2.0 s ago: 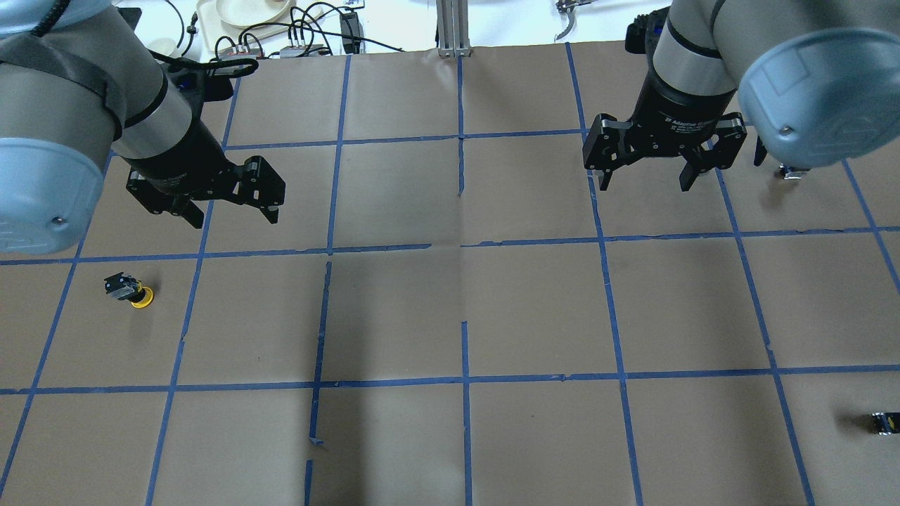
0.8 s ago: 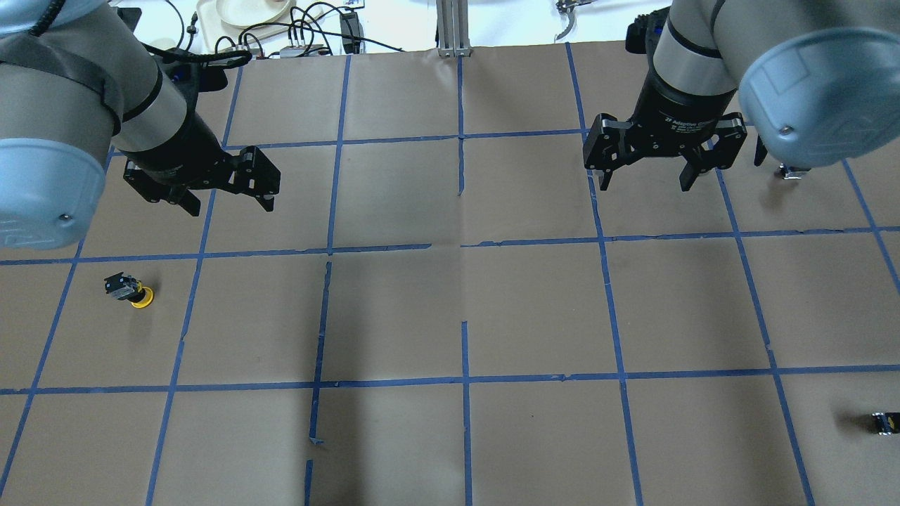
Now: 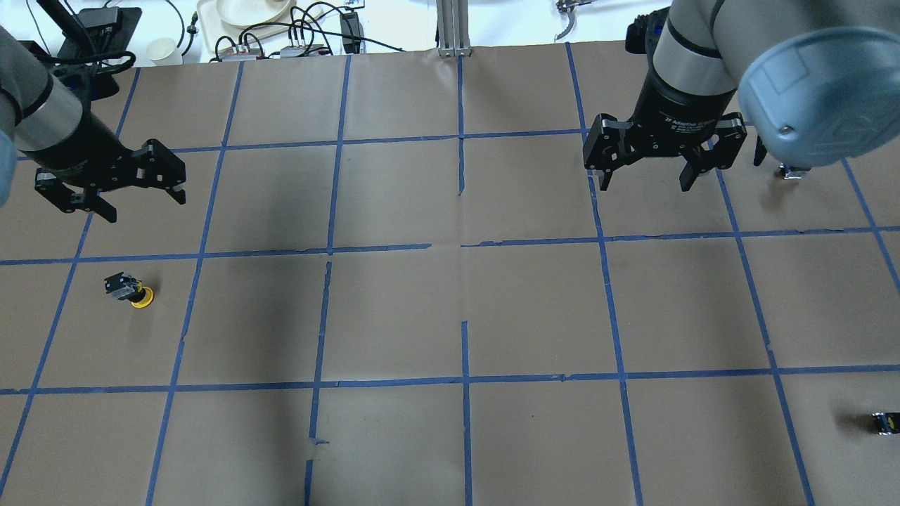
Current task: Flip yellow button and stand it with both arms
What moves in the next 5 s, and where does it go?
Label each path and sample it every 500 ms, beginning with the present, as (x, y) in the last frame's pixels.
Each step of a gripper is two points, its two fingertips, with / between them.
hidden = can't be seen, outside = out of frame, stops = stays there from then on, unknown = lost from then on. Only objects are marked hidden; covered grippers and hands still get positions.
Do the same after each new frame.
robot's left gripper: (117, 217)/(181, 200) (71, 245)/(130, 224) (65, 263)/(119, 244) (84, 283)/(135, 264) (86, 290)/(132, 273) (88, 293)/(122, 282) (88, 294)/(128, 281) (93, 296)/(132, 282) (96, 296)/(134, 283) (104, 294)/(133, 284) (104, 286)/(127, 278)

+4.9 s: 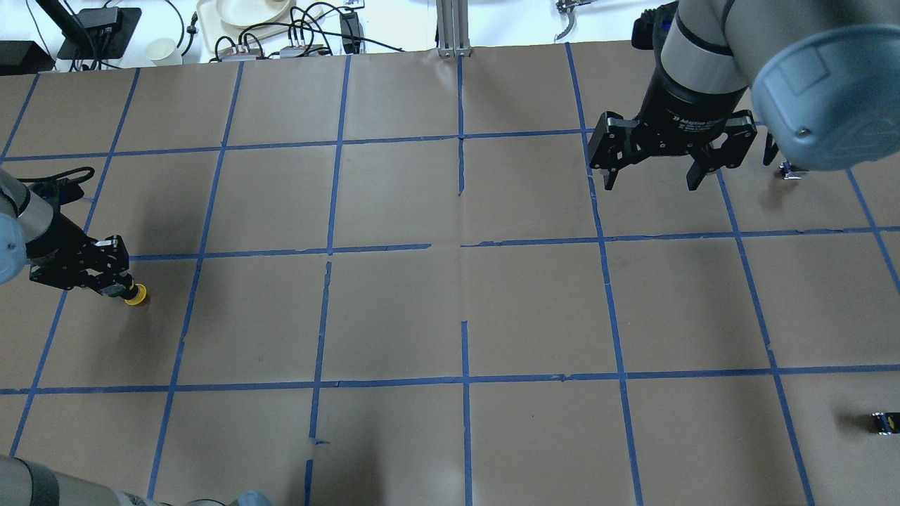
yellow push button: (122, 288) (146, 253) (266, 183) (367, 135) (445, 119) (468, 124) stops
robot's left gripper: (106, 290)/(128, 282) (124, 257)/(146, 247) (255, 195)/(266, 171) (371, 146)/(371, 115) (443, 137)/(438, 104) (464, 143)/(458, 109) (466, 144)/(460, 111) (466, 145)/(460, 112) (466, 145)/(460, 112) (466, 145)/(460, 112) (465, 154)/(454, 101)
robot's right gripper: (612, 184)/(688, 185) (615, 195)/(693, 197) (607, 197)/(682, 206) (600, 184)/(659, 221) (596, 134)/(624, 201) (540, 88)/(549, 168) (488, 88)/(497, 167) (487, 86)/(496, 158) (482, 97)/(488, 144) (481, 102)/(485, 137) (481, 101)/(485, 134)

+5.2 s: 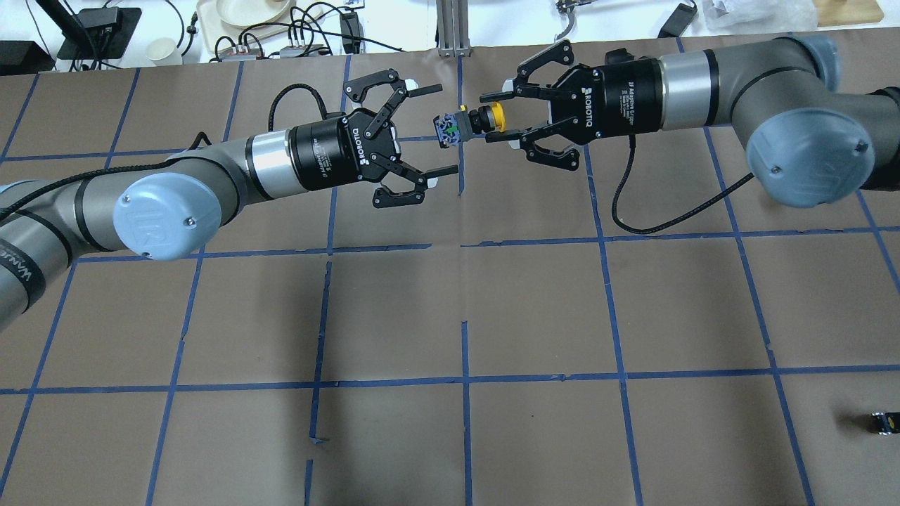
yellow push button: (470, 124) (513, 145) (556, 166) (626, 191) (724, 218) (792, 253) (845, 283) stops
robot's left gripper: (461, 161)/(447, 92) (436, 181)/(439, 110) (365, 170)/(385, 110) (247, 178)/(300, 145) (168, 189)/(237, 174) (177, 177)/(246, 168) stops
robot's right gripper: (481, 100)/(485, 134) (492, 98)/(499, 131) (541, 130)/(557, 156) (625, 174)/(650, 187) (720, 207)/(746, 211) (799, 244)/(823, 241) (850, 283)/(874, 278) (848, 276)/(872, 272) (843, 279)/(868, 274) (839, 280)/(892, 272) (846, 218)/outside

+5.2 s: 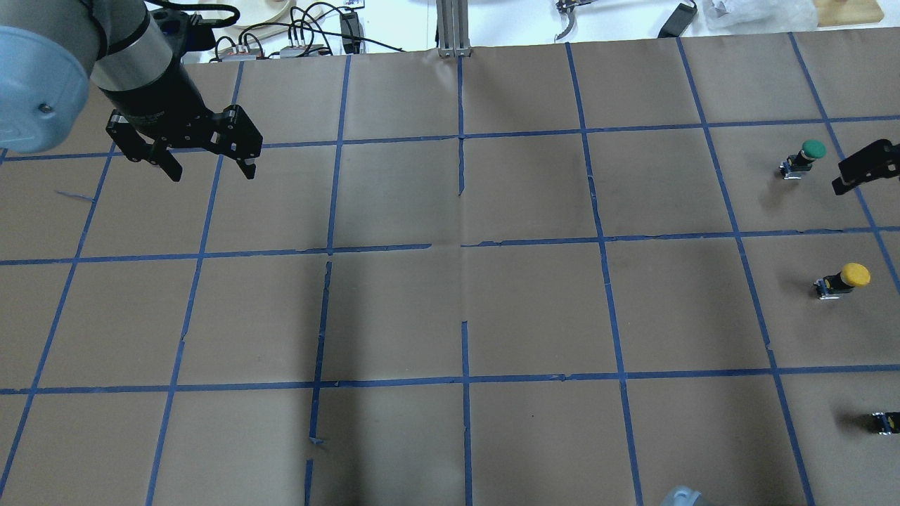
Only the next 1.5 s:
robot's right gripper: (843, 192)/outside (777, 149)/(848, 148) (668, 131)/(743, 138) (621, 134)/(696, 143)

